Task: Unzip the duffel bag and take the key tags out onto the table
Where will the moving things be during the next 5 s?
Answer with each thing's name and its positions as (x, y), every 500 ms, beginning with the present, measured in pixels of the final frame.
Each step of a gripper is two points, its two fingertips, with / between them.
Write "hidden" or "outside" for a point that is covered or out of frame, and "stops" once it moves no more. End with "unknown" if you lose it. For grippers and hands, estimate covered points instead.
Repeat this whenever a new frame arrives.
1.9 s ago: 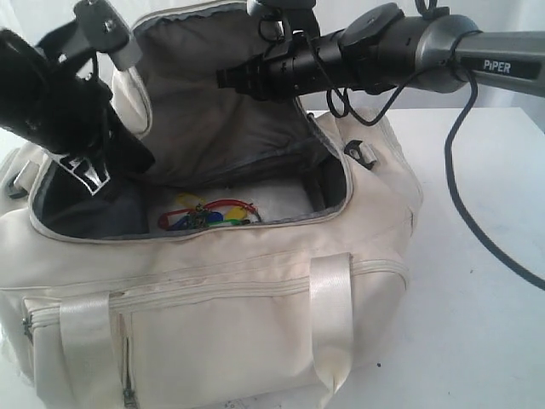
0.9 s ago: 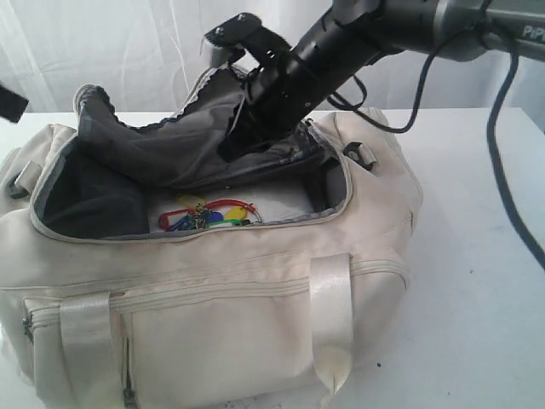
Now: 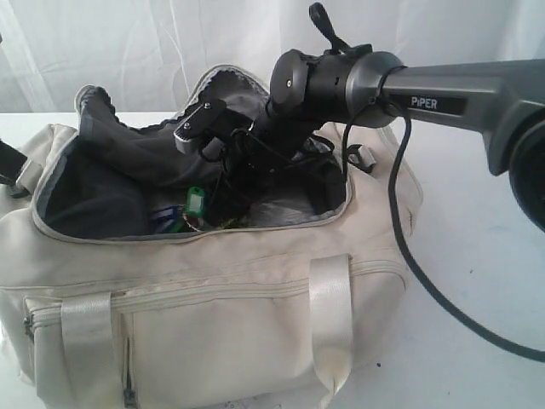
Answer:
ring of colourful key tags: (198, 216) (203, 176) (241, 95) (408, 132) (442, 181) (477, 230) (519, 190) (475, 230) (447, 269) (450, 280) (450, 280)
robot's left gripper: (13, 172)/(17, 173) (20, 171)/(24, 172) (20, 172)/(24, 173) (20, 172)/(24, 173) (26, 172)/(29, 173) (34, 171)/(38, 172) (35, 171)/(38, 172) (35, 171)/(39, 172) (47, 170)/(50, 171) (54, 169)/(58, 169) outside
robot's right gripper: (211, 226)/(230, 202) (212, 160)/(220, 152) (253, 83)/(265, 76) (416, 108)/(432, 100) (485, 190)/(502, 186) (525, 225)/(543, 220) outside (480, 230)/(497, 229) (431, 261)/(487, 260) (478, 199)/outside outside

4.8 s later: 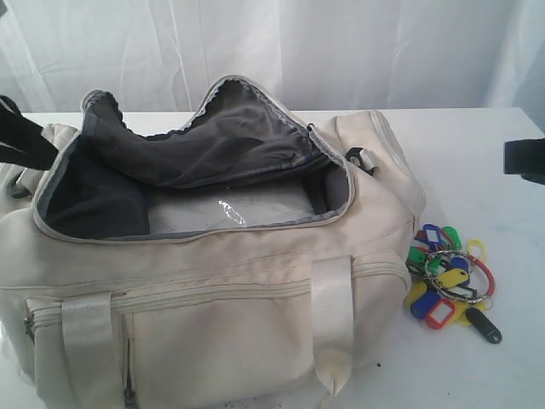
robot's left gripper: (52, 157)/(56, 157) outside outside outside outside outside outside outside stops
robot's right gripper: (524, 169)/(529, 170) outside outside outside outside outside outside outside outside outside outside

